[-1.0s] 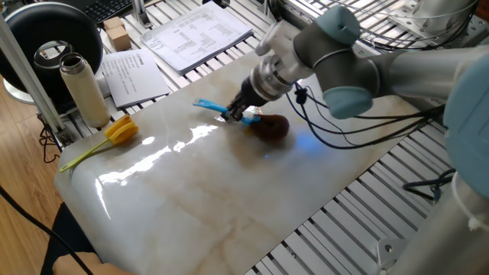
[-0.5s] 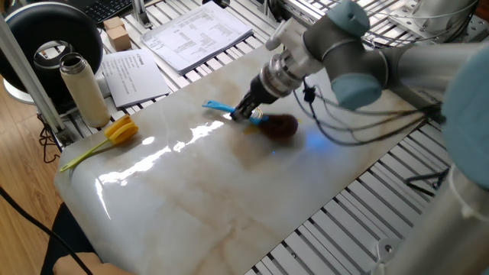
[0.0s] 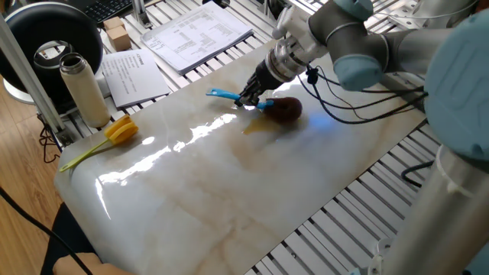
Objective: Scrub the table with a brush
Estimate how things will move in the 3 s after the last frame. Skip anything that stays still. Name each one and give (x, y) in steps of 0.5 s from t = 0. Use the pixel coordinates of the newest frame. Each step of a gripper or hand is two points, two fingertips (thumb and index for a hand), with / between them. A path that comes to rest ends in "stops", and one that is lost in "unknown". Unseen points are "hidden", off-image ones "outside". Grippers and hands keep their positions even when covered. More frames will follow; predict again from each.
blue-handled brush with brown head: (262, 105) (265, 105) (268, 105) (270, 105) (280, 112) (288, 117) (288, 117)
human hand: (55, 270)/(67, 273) (55, 270)/(67, 273) (54, 270)/(67, 273) (54, 270)/(67, 273) (36, 166)/(31, 154) (21, 82)/(2, 58) outside
gripper: (237, 102)/(237, 102) (225, 113)/(226, 113) (230, 120)/(230, 120) (245, 105)/(245, 104) (249, 113)/(254, 103) (249, 115)/(258, 98) (261, 101)/(262, 98)

